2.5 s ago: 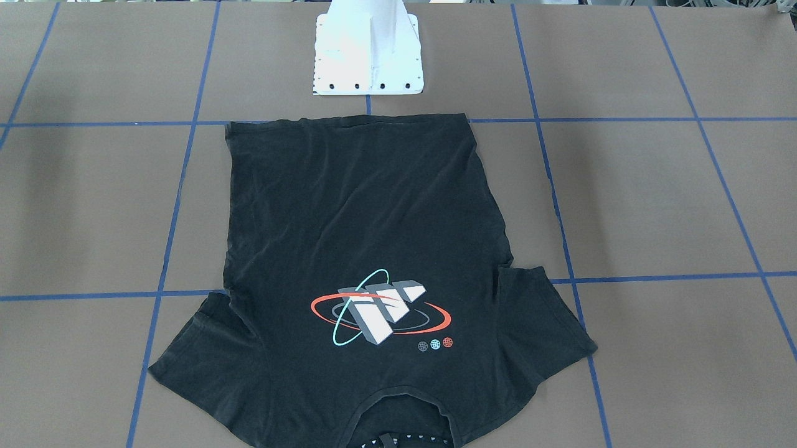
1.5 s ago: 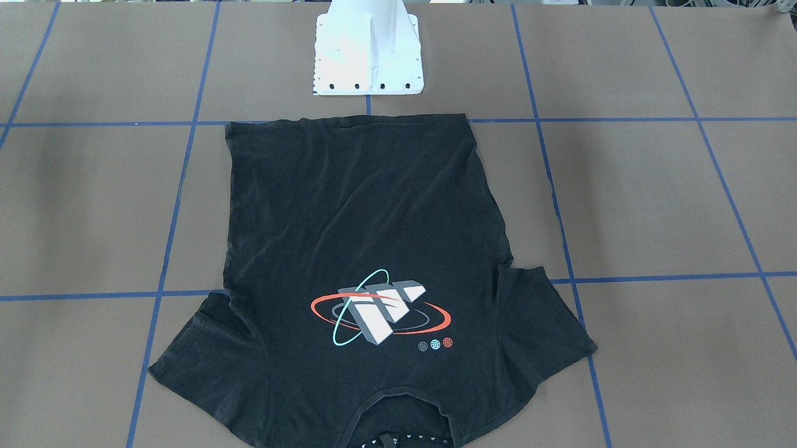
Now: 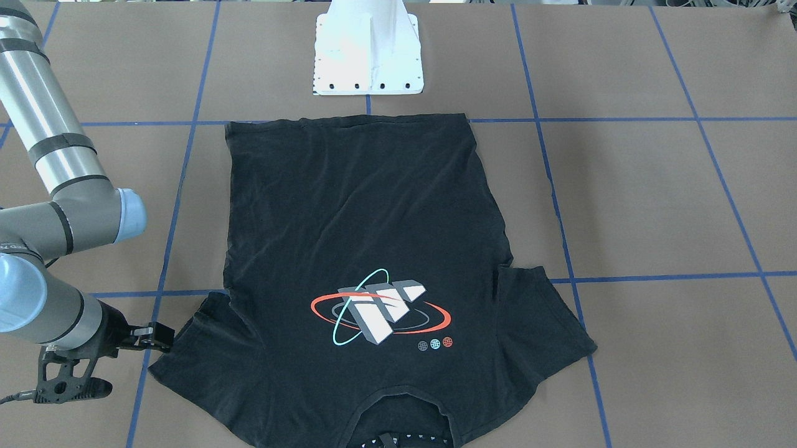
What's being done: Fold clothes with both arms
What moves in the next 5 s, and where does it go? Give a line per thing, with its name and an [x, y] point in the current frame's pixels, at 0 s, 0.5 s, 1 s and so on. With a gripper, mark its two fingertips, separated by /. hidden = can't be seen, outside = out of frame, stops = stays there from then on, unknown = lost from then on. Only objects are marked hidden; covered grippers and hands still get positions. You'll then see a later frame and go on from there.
robot's left gripper: outside outside outside outside outside outside outside outside [774, 247]/[724, 225] [651, 299]/[609, 278] [619, 342]/[581, 325]
robot's right gripper: [168, 347]/[120, 353] [170, 356]/[129, 363] [172, 367]/[135, 373] [158, 372]/[156, 373] [200, 354]/[200, 354] [287, 347]/[286, 348] [314, 354]/[313, 354] [342, 343]/[317, 343] [314, 316]/[267, 318] [222, 273]/[179, 275] [185, 245]/[144, 247]

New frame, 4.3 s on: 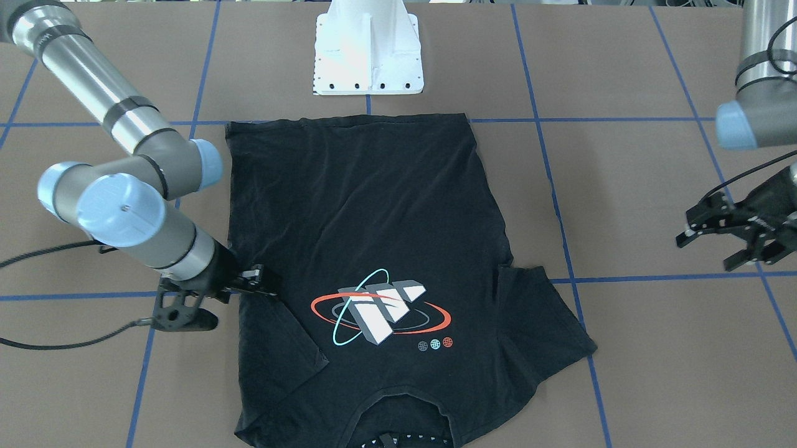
robot's left gripper: [706, 274]/[662, 253] [622, 327]/[582, 308] [612, 351]/[584, 340] [609, 357]/[587, 348] [603, 356]/[590, 352] [593, 352]/[593, 352] [595, 341]/[591, 339] [610, 350]/[586, 341] [604, 352]/[586, 345] [601, 357]/[583, 351] [599, 358]/[583, 353]
robot's right gripper: [260, 291]/[216, 293] [194, 253]/[152, 255] [182, 243]/[140, 244] stops

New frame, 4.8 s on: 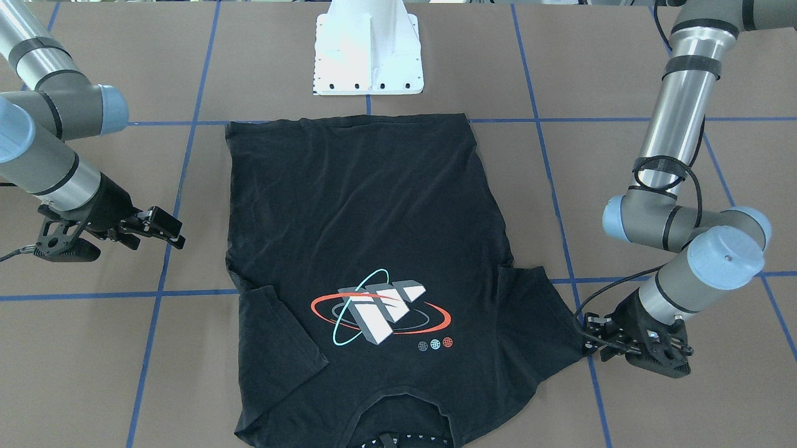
robot's left gripper: [600, 358]/[583, 353] [593, 356]/[589, 355] [588, 343]/[588, 343] [565, 312]/[565, 312] [481, 315]/[481, 315] [452, 340]/[452, 340] [454, 321]/[425, 319] [494, 260]/[456, 251] [502, 236]/[464, 225] stops
robot's right gripper: [182, 245]/[140, 246] [184, 245]/[142, 246] [185, 245]/[143, 246] [186, 245]/[144, 246] [186, 246]/[145, 247] [189, 246]/[147, 247] [216, 242]/[178, 236] [257, 179]/[223, 166] [247, 135]/[219, 119] [243, 128]/[221, 113] [243, 129]/[221, 115]

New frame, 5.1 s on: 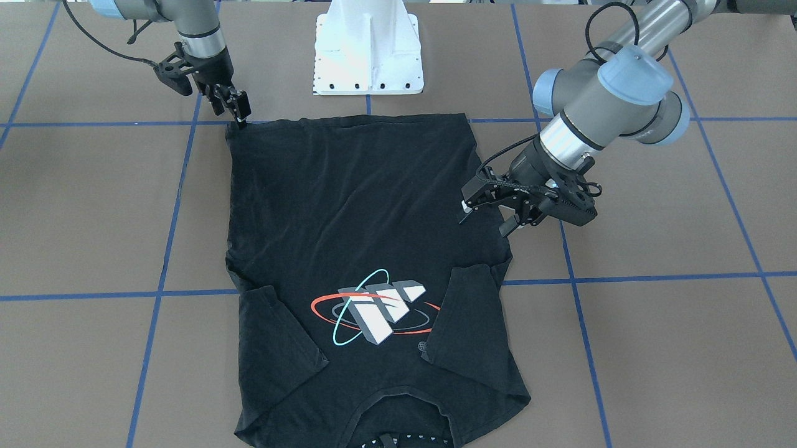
black T-shirt: [369, 287] [367, 284] [366, 281] [365, 278] [362, 271] [358, 265] [357, 264] [357, 263] [357, 263] [356, 253] [354, 242]
robot's left gripper: [498, 235]/[459, 222] [500, 236]/[460, 223] [496, 210]/[458, 197] [501, 136]/[469, 128] [497, 103]/[471, 104] [488, 101]/[465, 104] [476, 104]/[456, 107] [471, 109]/[460, 110] [463, 103]/[463, 103] [457, 75]/[457, 75] [449, 46]/[449, 46]
robot's right gripper: [242, 129]/[221, 116] [235, 127]/[230, 123] [234, 118]/[234, 118] [236, 96]/[236, 96] [237, 78]/[237, 78] [237, 76]/[237, 76] [237, 75]/[237, 75] [237, 75]/[237, 75] [238, 73]/[238, 73] [229, 62]/[229, 62] [218, 59]/[218, 59]

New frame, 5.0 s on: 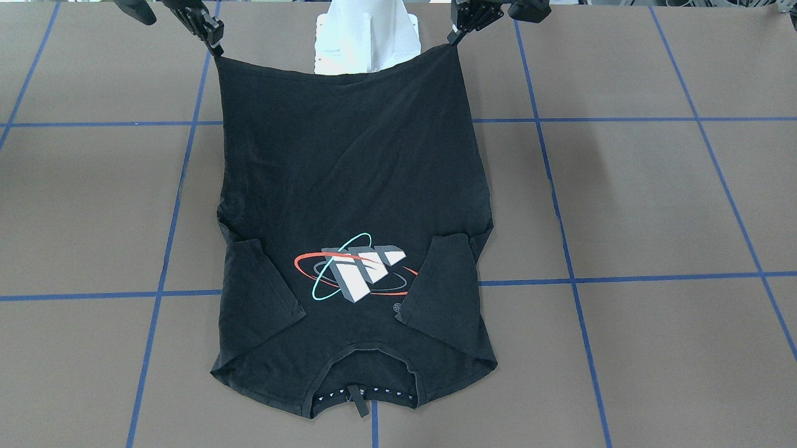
black T-shirt: [354, 240] [354, 261] [354, 281] [355, 291] [356, 301] [355, 305] [354, 306] [354, 306] [354, 306] [354, 306] [349, 295]
robot's left gripper: [449, 45]/[449, 45] [458, 89]/[458, 89] [489, 181]/[489, 181] [501, 277]/[501, 277] [513, 337]/[503, 341] [532, 340]/[502, 350] stops
robot's right gripper: [219, 57]/[219, 57] [206, 102]/[206, 102] [174, 189]/[174, 189] [172, 290]/[172, 290] [195, 343]/[188, 337] [214, 346]/[180, 315] [221, 268]/[192, 243] [225, 237]/[199, 220] [233, 220]/[208, 207] [234, 214]/[225, 210] [232, 206]/[232, 206]

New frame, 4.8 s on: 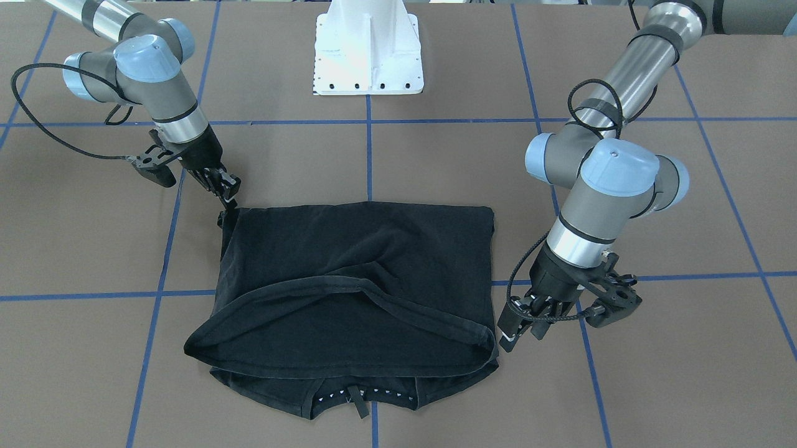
black T-shirt: [354, 306] [341, 275] [329, 245] [317, 214] [315, 208] [314, 203] [313, 198] [313, 198] [314, 198] [315, 199] [326, 218]
robot's left gripper: [534, 338]/[505, 349] [535, 338]/[505, 348] [531, 336]/[502, 346] [526, 317]/[497, 325] [531, 266]/[504, 269] [498, 196]/[472, 198] [474, 186]/[450, 192] [469, 193]/[447, 199] [466, 197]/[450, 201] [458, 200]/[458, 200] [478, 254]/[477, 254]
robot's right gripper: [232, 209]/[232, 209] [226, 196]/[226, 196] [229, 137]/[229, 137] [259, 78]/[259, 78] [268, 54]/[264, 53] [257, 77]/[235, 69] [246, 94]/[220, 87] [244, 102]/[218, 93] stops

